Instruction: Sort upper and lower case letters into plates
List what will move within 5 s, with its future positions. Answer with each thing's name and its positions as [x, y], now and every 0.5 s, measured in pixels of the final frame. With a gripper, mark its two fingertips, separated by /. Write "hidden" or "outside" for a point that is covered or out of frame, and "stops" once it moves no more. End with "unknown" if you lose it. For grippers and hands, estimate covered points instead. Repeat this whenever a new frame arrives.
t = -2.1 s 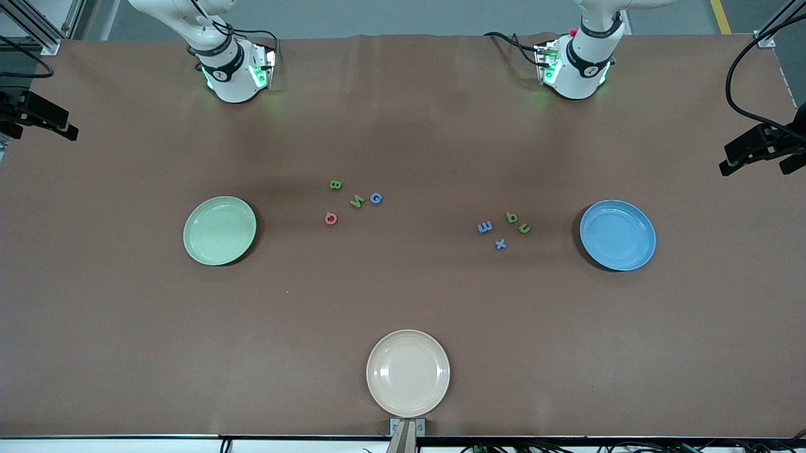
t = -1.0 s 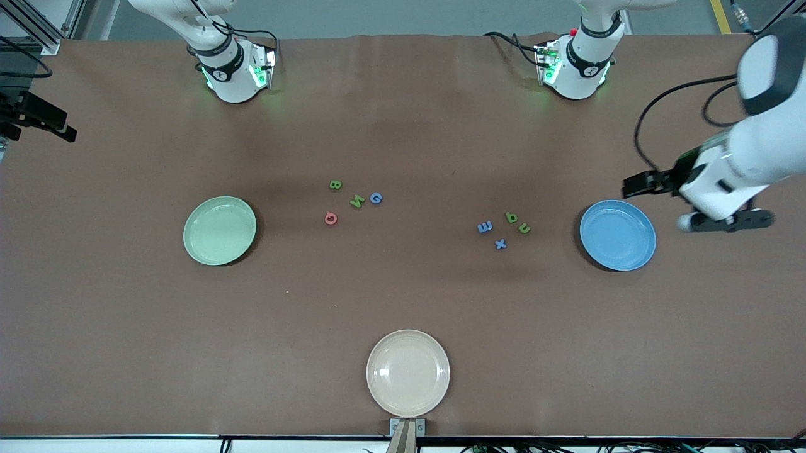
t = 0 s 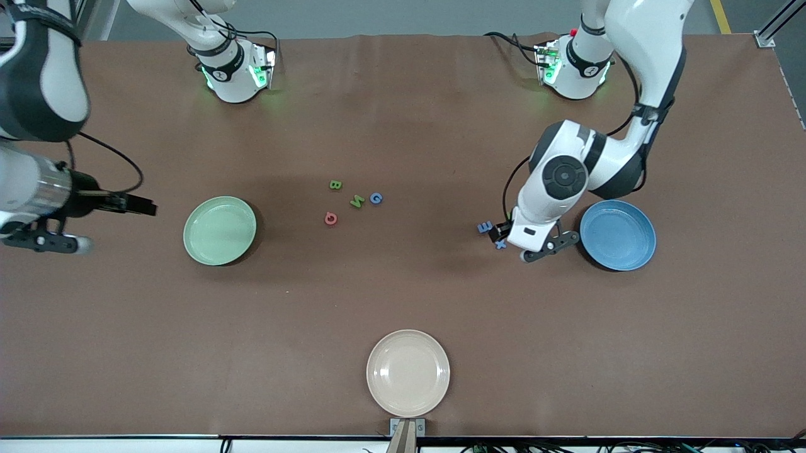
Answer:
red letter Q: [330, 219] [330, 219] [330, 219] [330, 219] [330, 219] [329, 219] [323, 220] [290, 224] [233, 223] [216, 220] [219, 220]
robot's left gripper: [499, 238]/[531, 224] [487, 248]/[517, 237] [488, 249]/[514, 240] [491, 248]/[510, 241] [495, 247]/[503, 244] [515, 242]/[524, 239] [586, 223]/[597, 223] [619, 221]/[629, 222] [616, 225]/[626, 227] [608, 228]/[632, 233] [563, 230]/[598, 226]
robot's right gripper: [112, 206]/[153, 211] [215, 223]/[249, 233] [274, 212]/[303, 225] [317, 207]/[342, 219] [319, 212]/[338, 222] [321, 213]/[338, 221] [327, 215]/[337, 220] [297, 223]/[308, 228] [237, 218]/[250, 222] [212, 218]/[224, 220] [217, 216]/[228, 218]

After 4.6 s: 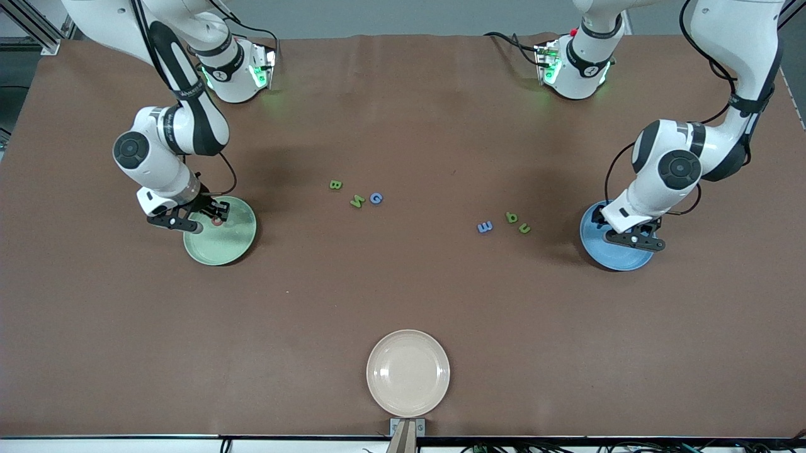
green letter B: [335, 185] [335, 185] [335, 185] [335, 185] hidden hidden hidden hidden hidden [271, 203] [238, 210]
robot's left gripper: [600, 227]/[630, 233] [546, 231]/[578, 220] [518, 239]/[541, 219] [514, 239]/[535, 220] [514, 237]/[529, 223] [517, 236]/[525, 228] [520, 236]/[526, 230] [565, 241]/[573, 237] [614, 240]/[624, 238] [627, 236]/[637, 236] [626, 237]/[637, 237]
robot's right gripper: [213, 217]/[224, 219] [216, 216]/[228, 218] [209, 213]/[239, 220] [268, 196]/[298, 204] [318, 182]/[347, 187] [321, 186]/[348, 191] [327, 184]/[350, 187] [329, 183]/[348, 186] [334, 184]/[344, 186] [293, 197]/[304, 199] [234, 208]/[246, 209]

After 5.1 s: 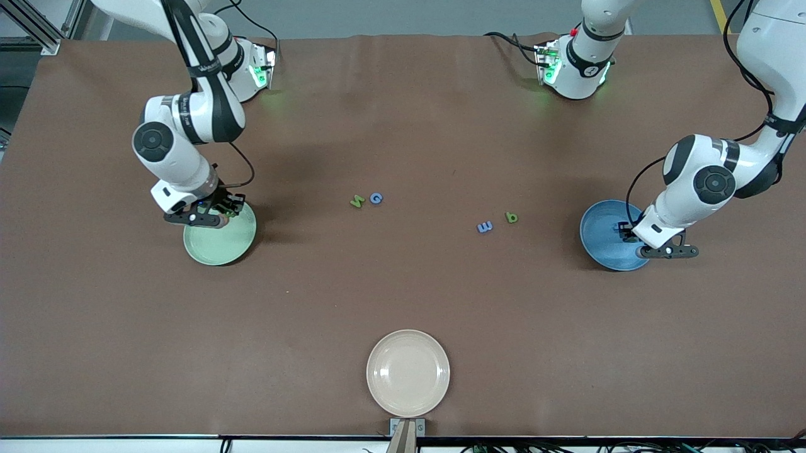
green letter N: [356, 201] [356, 201] [356, 201] [356, 201] [356, 201] [356, 201] [356, 201] [356, 201] [356, 201] [346, 205] [297, 219]
robot's left gripper: [625, 239]/[640, 239] [599, 239]/[635, 239] [539, 227]/[572, 221] [500, 220]/[530, 212] [497, 222]/[525, 213] [500, 222]/[521, 215] [503, 223]/[513, 219] [513, 226]/[522, 222] [569, 234]/[579, 231] [601, 231]/[611, 230] [600, 229]/[610, 229]
robot's right gripper: [224, 212]/[236, 213] [216, 215]/[228, 216] [231, 214]/[243, 216] [222, 214]/[245, 217] [247, 208]/[277, 214] [291, 196]/[320, 206] [330, 188]/[357, 201] [347, 194]/[370, 206] [355, 198]/[367, 204] [351, 198]/[363, 203] [298, 214]/[311, 218]

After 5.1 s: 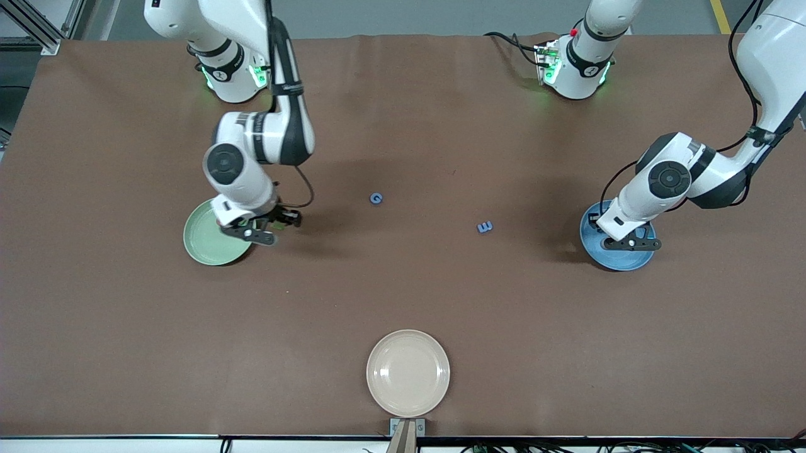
green letter N: [277, 225] [217, 234] [221, 236] [227, 237] stops
robot's left gripper: [600, 229]/[610, 229] [589, 230]/[615, 231] [526, 227]/[559, 217] [479, 226]/[508, 212] [473, 230]/[501, 217] [473, 231]/[497, 219] [476, 231]/[495, 222] [478, 229]/[490, 224] [492, 234]/[505, 229] [556, 240]/[570, 237] [595, 242]/[610, 241]
robot's right gripper: [276, 220]/[290, 223] [210, 231]/[225, 232] [219, 233]/[233, 234] [214, 232]/[239, 234] [235, 223]/[265, 229] [300, 200]/[329, 213] [340, 192]/[362, 207] [357, 198]/[374, 211] [365, 193]/[380, 205] stops

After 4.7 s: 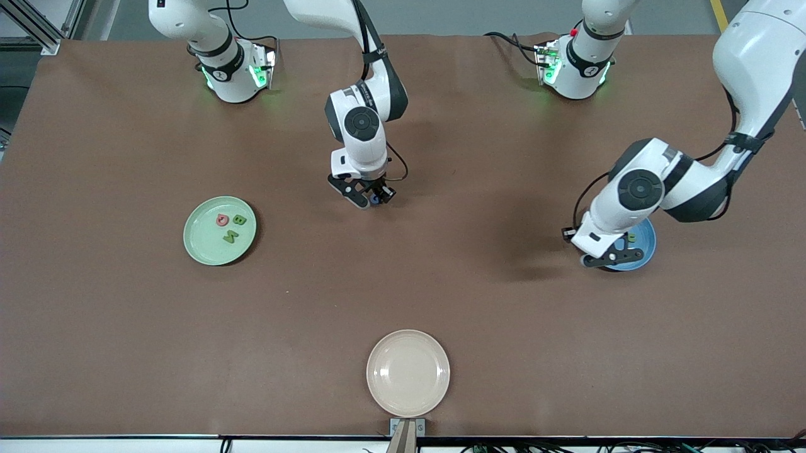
blue letter G: [375, 198] [353, 207] [331, 216] [274, 223] [206, 229] [190, 233] [201, 235] stops
robot's left gripper: [576, 241]/[591, 239] [604, 245]/[619, 245] [606, 247]/[621, 248] [609, 247]/[624, 249] [608, 249]/[632, 251] [606, 239]/[642, 240] [611, 231]/[649, 232] [603, 232]/[640, 233] [648, 237]/[688, 238] [669, 231]/[715, 231] [702, 205]/[755, 204]
robot's right gripper: [370, 190]/[383, 200] [372, 192]/[380, 199] [354, 202]/[363, 209] [274, 221]/[285, 225] [193, 224]/[206, 225] [188, 230]/[199, 230] [192, 230]/[207, 230] [180, 236]/[211, 236] [164, 239]/[197, 240] [124, 252]/[163, 256] [109, 251]/[151, 256]

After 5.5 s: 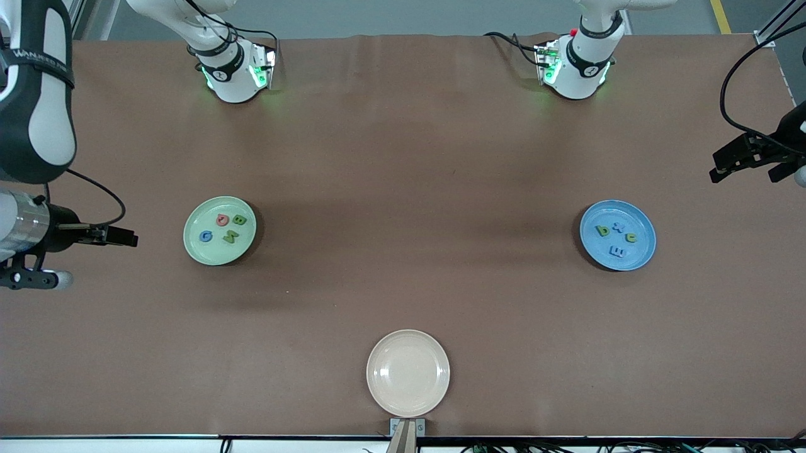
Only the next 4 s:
robot's left gripper: [713, 180]/[767, 179] [721, 168]/[777, 168] [713, 166]/[769, 167] [708, 167]/[762, 165] stops
robot's right gripper: [91, 240]/[135, 243] [82, 228]/[127, 230] [81, 226]/[126, 228] [65, 210]/[111, 213] [56, 210]/[103, 213] [64, 202]/[109, 204] [57, 195]/[105, 196] [52, 176]/[101, 178] [43, 154]/[93, 156]

